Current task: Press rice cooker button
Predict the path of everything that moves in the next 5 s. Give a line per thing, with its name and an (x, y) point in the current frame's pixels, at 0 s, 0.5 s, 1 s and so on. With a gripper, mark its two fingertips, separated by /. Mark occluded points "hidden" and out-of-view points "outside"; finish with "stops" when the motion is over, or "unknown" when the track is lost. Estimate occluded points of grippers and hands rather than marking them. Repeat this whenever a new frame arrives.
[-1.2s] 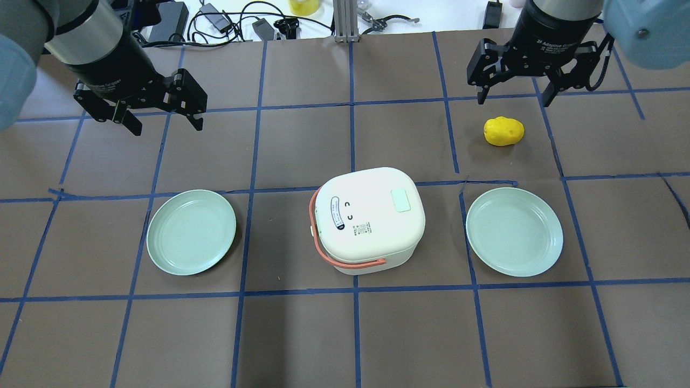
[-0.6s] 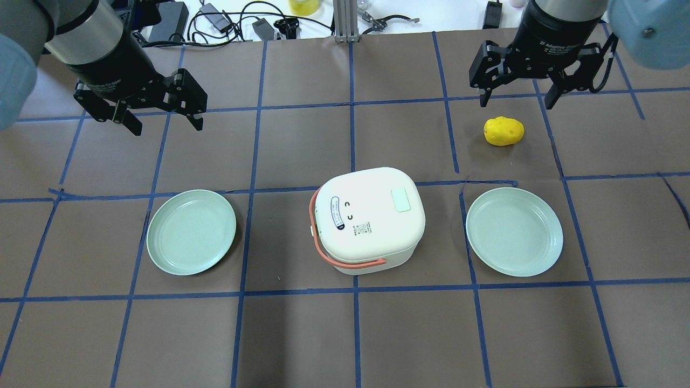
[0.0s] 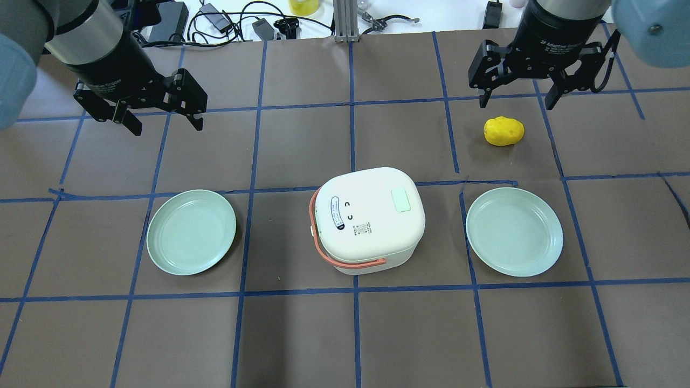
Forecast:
white rice cooker lid: (370, 213) (370, 213) (370, 213) (370, 213) (370, 213) (370, 213) (370, 213) (370, 213) (371, 212) (370, 206) (347, 201)
robot's right gripper: (485, 102)/(546, 104) (483, 108)/(543, 110) (445, 129)/(493, 135) (426, 162)/(432, 163) (414, 176)/(414, 176) (409, 188)/(409, 188) (404, 193)/(404, 193) (404, 200)/(404, 200) (404, 200)/(404, 200) (398, 175)/(403, 177) (396, 135)/(436, 152)

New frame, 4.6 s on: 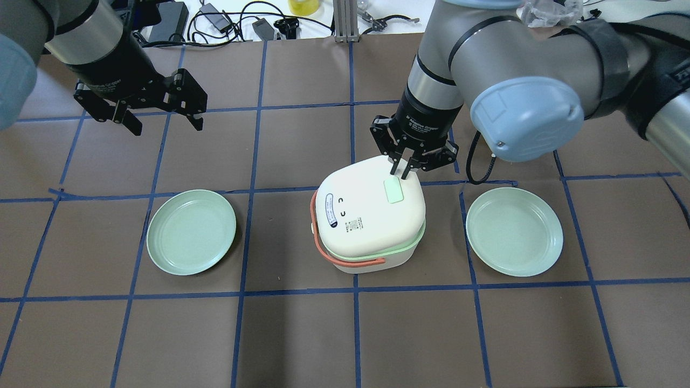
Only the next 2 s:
white rice cooker lid: (370, 206) (345, 201) (321, 196) stops
robot's right gripper: (396, 171)/(404, 175) (398, 131)/(441, 148) (432, 119)/(489, 128) (477, 119)/(537, 121) (485, 120)/(545, 122)

